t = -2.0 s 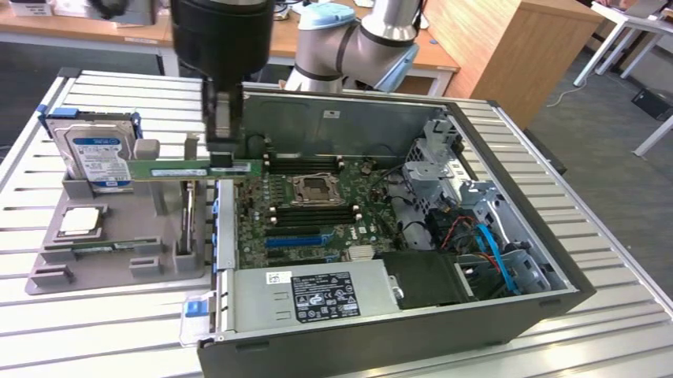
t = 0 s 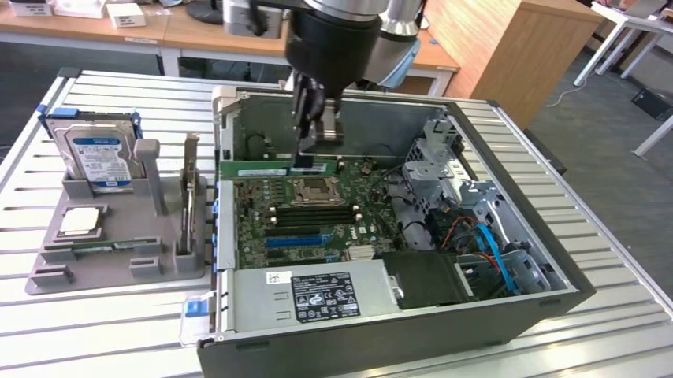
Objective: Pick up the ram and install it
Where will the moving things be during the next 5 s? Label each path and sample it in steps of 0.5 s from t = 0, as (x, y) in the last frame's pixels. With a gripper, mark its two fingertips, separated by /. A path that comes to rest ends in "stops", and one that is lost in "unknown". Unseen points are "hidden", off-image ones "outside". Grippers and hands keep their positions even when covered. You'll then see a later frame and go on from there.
green RAM stick: (279, 169) (291, 169) (300, 169) (304, 169) (305, 169) (307, 169) (315, 168) (323, 168) (331, 168) (336, 168) (338, 168)
black robot gripper: (303, 167)/(303, 162) (315, 167)/(315, 162) (325, 167)/(325, 162) (329, 167)/(329, 162) (331, 167)/(331, 162) (332, 167)/(332, 162) (338, 167)/(338, 162) (347, 167)/(347, 162) (355, 167)/(355, 162) (360, 167)/(360, 162) (361, 167)/(361, 161)

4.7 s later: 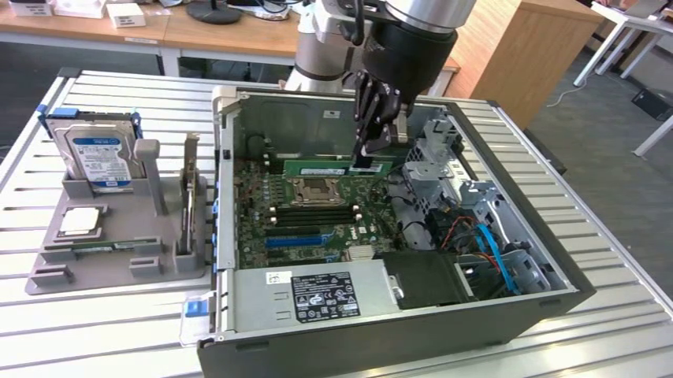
green RAM stick: (338, 168) (338, 167) (337, 166) (335, 163) (334, 162) (333, 160) (332, 157) (331, 155) (330, 152) stops
black robot gripper: (362, 167)/(362, 162) (361, 166)/(361, 161) (360, 165)/(360, 159) (359, 162)/(359, 157) (357, 160)/(357, 154) (357, 158)/(357, 152) (356, 155)/(356, 150) (355, 153)/(355, 148) (354, 150)/(354, 145) stops

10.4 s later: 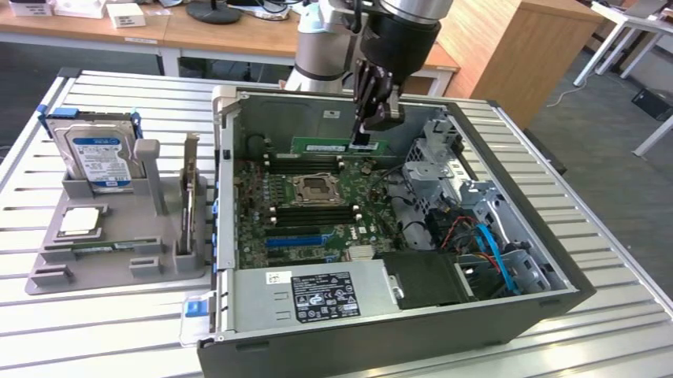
green RAM stick: (339, 146) (337, 152) (336, 156) (334, 161) (333, 164) (332, 169) (331, 173) (329, 178) (328, 182) (327, 186) (326, 189)
black robot gripper: (361, 145)/(361, 140) (359, 149)/(359, 144) (357, 154)/(357, 149) (355, 159)/(355, 153) (354, 162)/(354, 157) (353, 167)/(353, 162) (352, 172)/(352, 166) (350, 176)/(350, 171) (349, 181)/(349, 176) (348, 185)/(348, 180) (347, 188)/(347, 183)

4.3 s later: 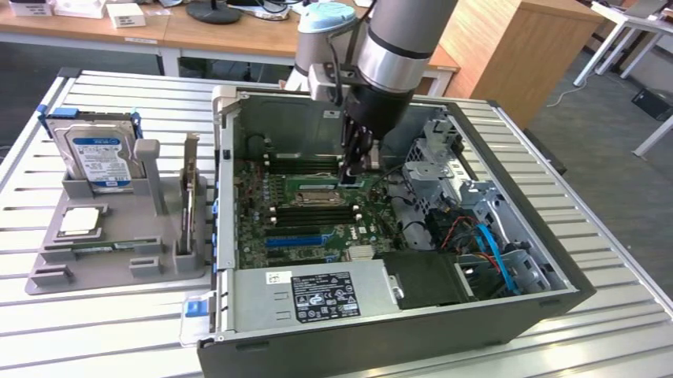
green RAM stick: (327, 185) (326, 188) (326, 191) (325, 195) (325, 198) (324, 199) (324, 201) (324, 202) (323, 203) (320, 205) (317, 206)
black robot gripper: (348, 184)/(348, 178) (347, 187)/(347, 182) (346, 190)/(346, 185) (345, 193)/(345, 188) (344, 196)/(344, 191) (343, 197)/(343, 193) (343, 199)/(343, 194) (343, 200)/(343, 196) (342, 201)/(342, 197) (340, 202)/(340, 198) (337, 203)/(337, 199)

